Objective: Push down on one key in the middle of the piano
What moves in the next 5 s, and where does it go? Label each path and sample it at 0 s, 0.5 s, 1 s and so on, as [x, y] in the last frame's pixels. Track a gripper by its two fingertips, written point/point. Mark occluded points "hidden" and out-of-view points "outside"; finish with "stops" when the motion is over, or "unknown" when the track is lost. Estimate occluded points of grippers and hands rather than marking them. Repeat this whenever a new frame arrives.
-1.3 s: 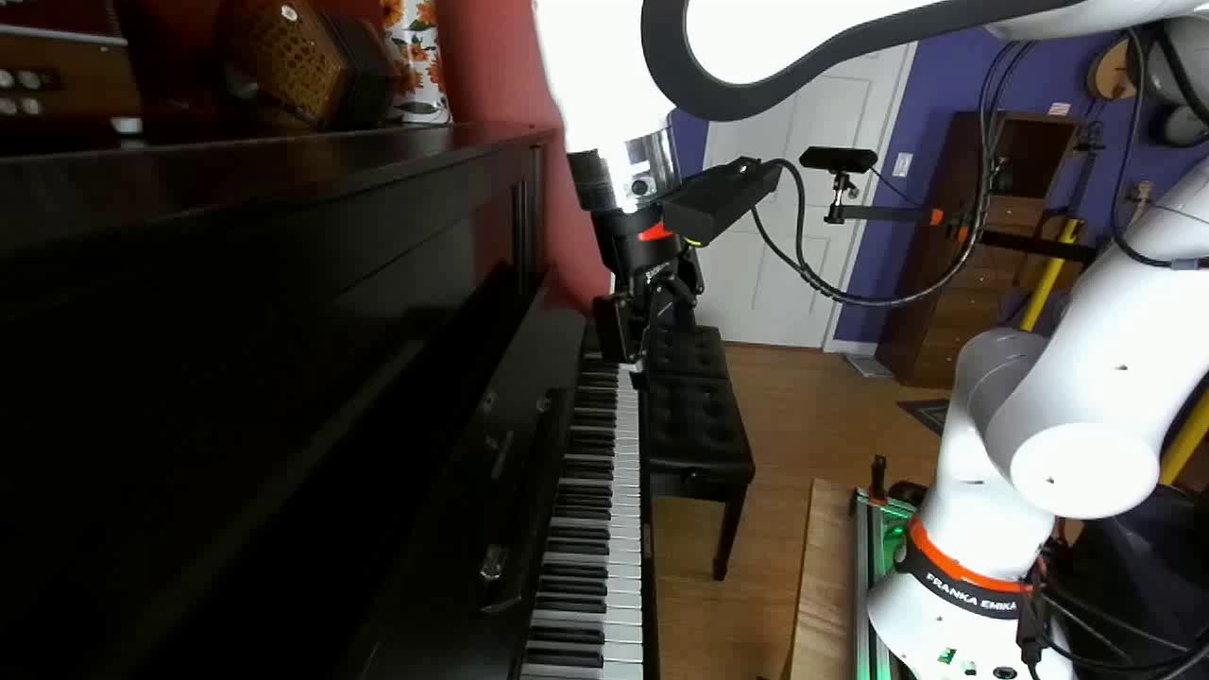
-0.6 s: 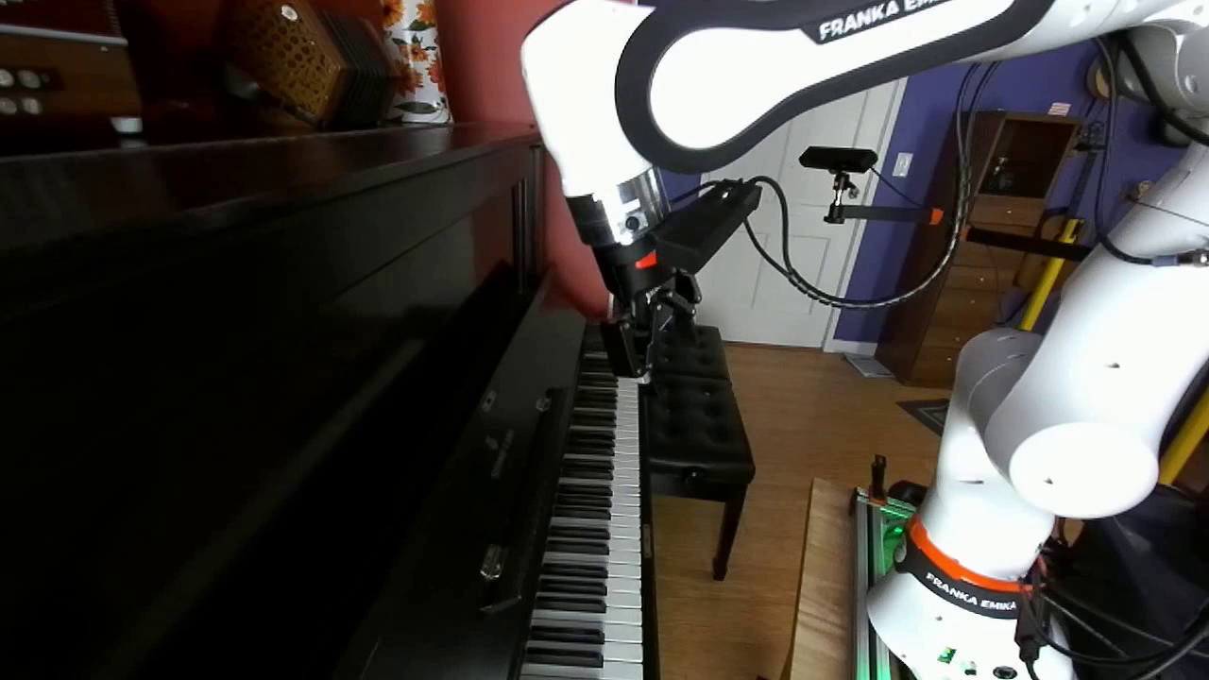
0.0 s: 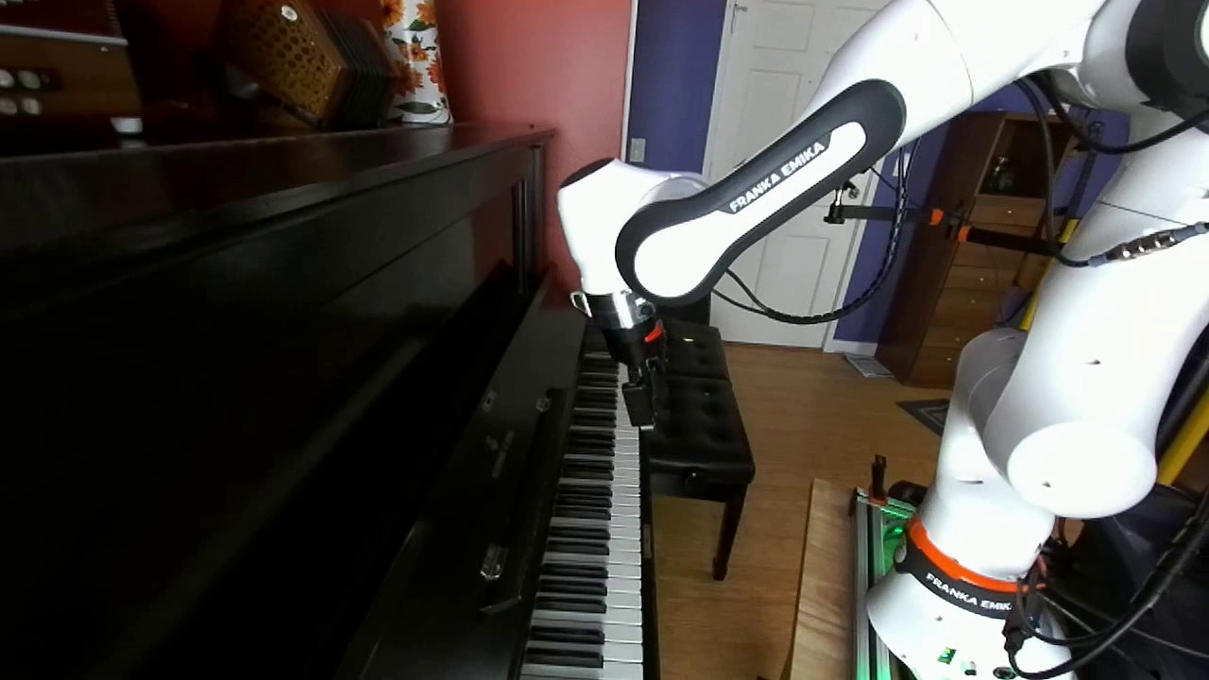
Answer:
gripper: [661, 397]/[654, 436] [658, 414]/[658, 450] [657, 412]/[658, 449] [652, 441]/[652, 463] [650, 471]/[650, 471] [641, 475]/[642, 475] stops

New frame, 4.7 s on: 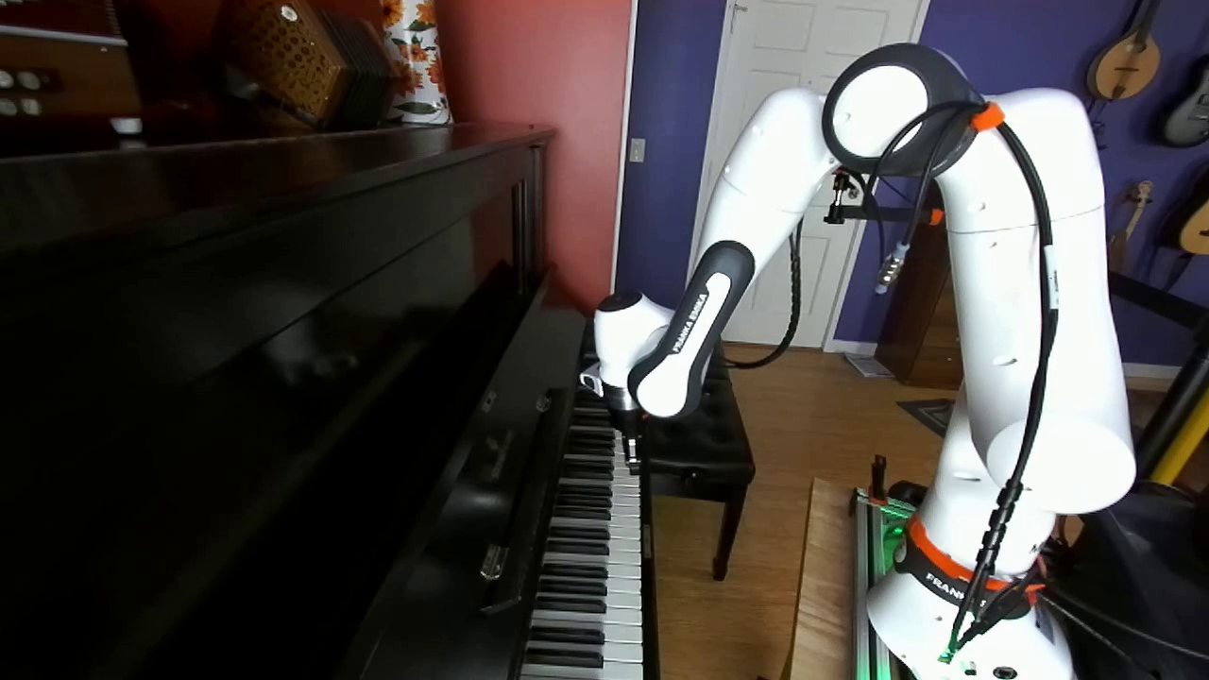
gripper: [634, 475]/[634, 475] [635, 478]/[635, 478] [637, 481]/[637, 481] [637, 481]/[637, 481] [633, 472]/[633, 472] [625, 455]/[625, 456] [624, 432]/[625, 454] [626, 412]/[627, 447] [628, 403]/[628, 438] [628, 393]/[627, 429] [626, 383]/[626, 420]

